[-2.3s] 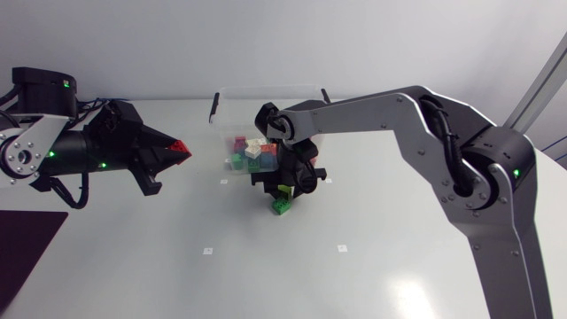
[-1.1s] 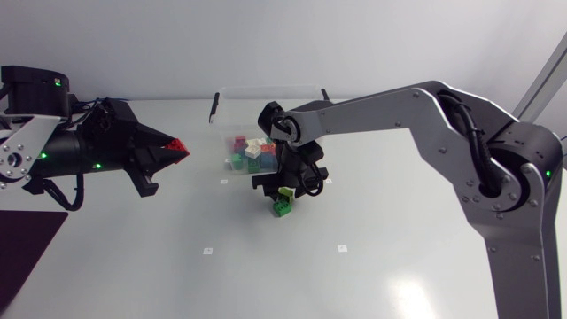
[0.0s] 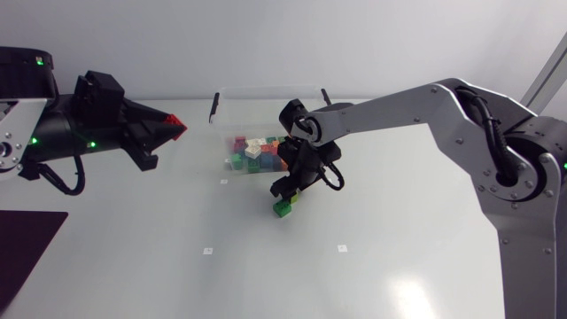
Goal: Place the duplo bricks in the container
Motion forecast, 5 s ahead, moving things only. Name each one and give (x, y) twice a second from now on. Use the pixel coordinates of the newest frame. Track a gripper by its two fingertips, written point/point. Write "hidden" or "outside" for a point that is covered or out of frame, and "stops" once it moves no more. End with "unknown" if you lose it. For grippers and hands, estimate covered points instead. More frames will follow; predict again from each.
red duplo brick: (174, 126) (199, 114) (207, 111) (212, 108) (212, 108) (213, 108) (215, 109) (215, 108) (215, 108) (221, 108) (229, 107)
green duplo brick: (283, 208) (283, 208) (283, 208) (282, 207) (283, 205) (284, 210) (280, 219) stops
robot's left gripper: (176, 122)/(184, 131) (198, 112)/(207, 118) (212, 105)/(220, 111) (212, 105)/(220, 111) (212, 106)/(220, 111) (213, 106)/(222, 111) stops
robot's right gripper: (285, 203)/(302, 192) (287, 204)/(297, 198) (287, 187)/(297, 182) (283, 205)/(298, 194) (282, 199)/(295, 191) (286, 203)/(300, 195) (281, 215)/(302, 201) (279, 201)/(304, 188) (283, 207)/(301, 198) (284, 207)/(294, 202) (287, 200)/(295, 196)

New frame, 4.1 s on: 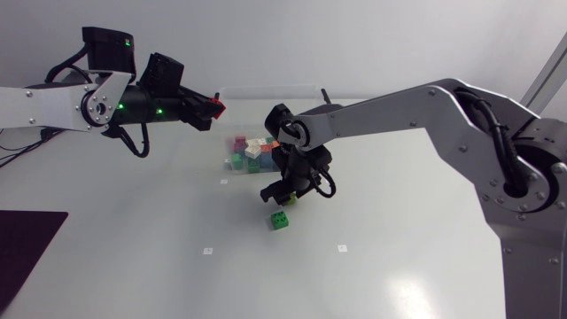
red duplo brick: (215, 108) (223, 107) (231, 107) (240, 114) (251, 151) (253, 159) (253, 159) hidden hidden hidden hidden
lime green duplo brick: (289, 198) hidden hidden hidden (290, 98) hidden (284, 142) (284, 142) (284, 142) hidden (284, 142)
green duplo brick: (279, 221) (279, 221) (279, 221) (279, 221) (279, 221) (279, 221) (279, 221) (279, 221) (279, 221) (281, 222) (263, 194)
robot's left gripper: (215, 106)/(223, 111) (215, 106)/(223, 111) (221, 100)/(230, 105) (234, 105)/(248, 114) (213, 86)/(241, 104) (235, 151)/(253, 182) (258, 190)/(270, 222) (271, 201)/(282, 230) (274, 210)/(281, 230) (279, 221)/(282, 231) (260, 195)/(265, 205)
robot's right gripper: (283, 208)/(299, 199) (283, 205)/(292, 201) (287, 189)/(295, 185) (288, 148)/(298, 145) (287, 106)/(296, 104) (275, 106)/(284, 105) (275, 105)/(303, 101) (310, 75)/(346, 75) (340, 92)/(376, 93) (348, 102)/(384, 102) (351, 137)/(386, 136)

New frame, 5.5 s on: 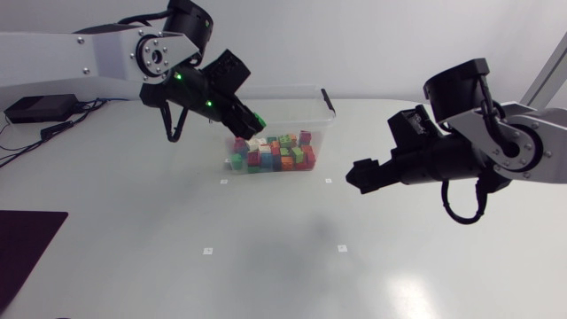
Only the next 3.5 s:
green duplo brick: (257, 121) (264, 99) (269, 121) (270, 142) stops
robot's left gripper: (254, 125)/(261, 132) (262, 86)/(270, 91) (251, 90)/(272, 104) (201, 52)/(234, 69) (124, 62)/(165, 79) (86, 102)/(132, 120) (70, 131)/(120, 149) (65, 157)/(117, 174)
robot's right gripper: (344, 183)/(377, 175) (337, 215)/(370, 200) (340, 217)/(372, 201) (365, 193)/(401, 180) (394, 185)/(435, 174) (429, 181)/(478, 171) (445, 193)/(499, 184) (456, 203)/(513, 196)

